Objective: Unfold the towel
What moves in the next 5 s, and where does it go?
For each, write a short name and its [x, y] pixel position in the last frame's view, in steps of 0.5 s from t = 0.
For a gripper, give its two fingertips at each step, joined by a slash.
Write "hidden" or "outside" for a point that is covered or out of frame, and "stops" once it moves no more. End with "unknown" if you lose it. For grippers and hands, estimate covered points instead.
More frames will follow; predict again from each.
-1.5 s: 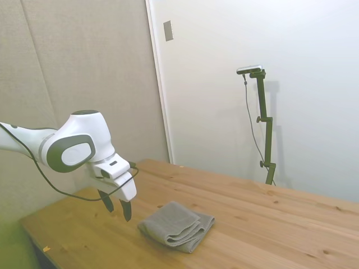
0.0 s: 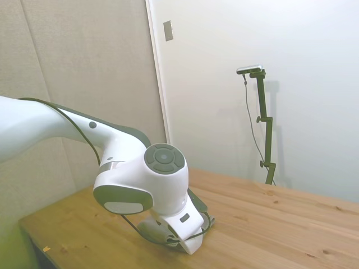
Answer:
gray towel: [177, 227] [177, 227] [177, 227] [176, 227] [174, 224] [171, 220] [168, 216] [153, 216] [154, 219] [152, 220] [149, 219]
gripper: [180, 245]/[162, 224] [175, 246]/[158, 225] [174, 247]/[158, 227] [171, 243]/[159, 229] [167, 236]/[161, 230] [164, 222]/[163, 222] [147, 190]/[147, 190] [119, 191]/[119, 191] [118, 197]/[117, 197] [120, 198]/[112, 195] [123, 201]/[106, 195]

